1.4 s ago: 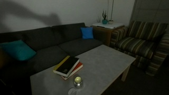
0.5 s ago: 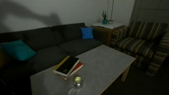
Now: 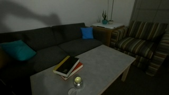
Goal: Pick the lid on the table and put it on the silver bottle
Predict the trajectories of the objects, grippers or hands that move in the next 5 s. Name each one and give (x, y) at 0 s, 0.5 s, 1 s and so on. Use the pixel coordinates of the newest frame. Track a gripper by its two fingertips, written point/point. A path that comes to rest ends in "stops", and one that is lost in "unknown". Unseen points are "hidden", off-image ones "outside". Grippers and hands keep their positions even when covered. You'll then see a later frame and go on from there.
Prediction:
gripper: outside outside outside outside outside/(77, 8) outside/(77, 1) (83, 9)/(68, 13) (81, 29)/(70, 27) (83, 28)/(72, 28) (81, 53)/(70, 51) (76, 73)/(65, 70)

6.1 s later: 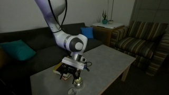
round silver lid: (72, 92) (72, 92) (72, 92) (73, 91) (77, 89) (75, 91) (74, 93) (74, 93) hidden hidden hidden
gripper: (73, 83)/(62, 79) (72, 94)/(62, 89) (73, 92)/(63, 87) (75, 90)/(67, 83) (78, 87)/(71, 80) (77, 88)/(70, 82) (76, 91)/(68, 85) (76, 92)/(68, 87) outside/(70, 92) (80, 94)/(70, 91) (79, 94)/(68, 91)

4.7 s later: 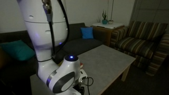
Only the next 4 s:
gripper: (80, 94)/(69, 92) (79, 92)/(68, 90) (80, 91)/(70, 88) (80, 91)/(71, 87) (80, 91)/(71, 87) (80, 91)/(71, 87) (80, 91)/(71, 86) (80, 92)/(72, 86) (79, 93)/(72, 86)

